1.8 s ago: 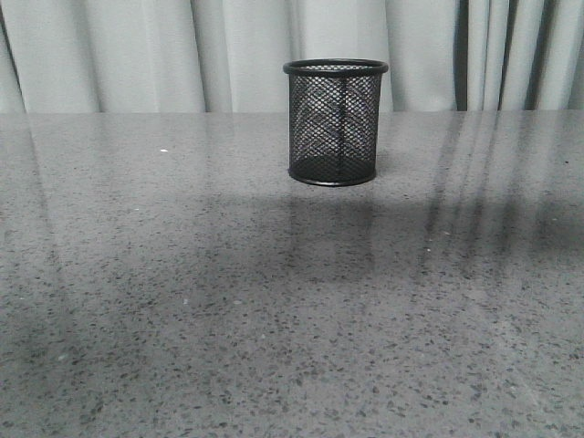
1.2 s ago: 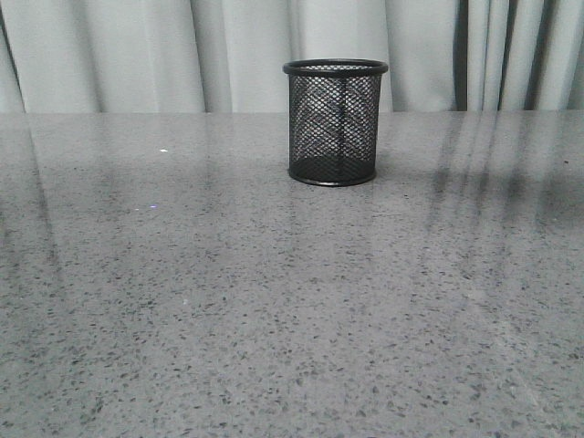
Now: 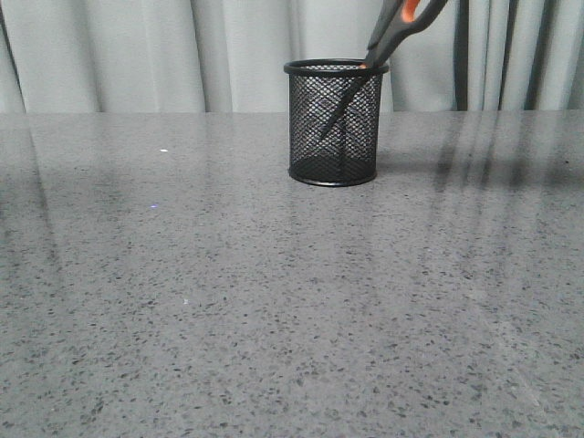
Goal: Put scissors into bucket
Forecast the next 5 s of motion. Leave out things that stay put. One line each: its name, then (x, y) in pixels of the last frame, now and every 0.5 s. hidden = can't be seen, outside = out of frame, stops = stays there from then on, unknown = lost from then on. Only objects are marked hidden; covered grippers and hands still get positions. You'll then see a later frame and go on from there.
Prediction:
grey and orange scissors: (386, 44) (375, 57) (372, 61) stops

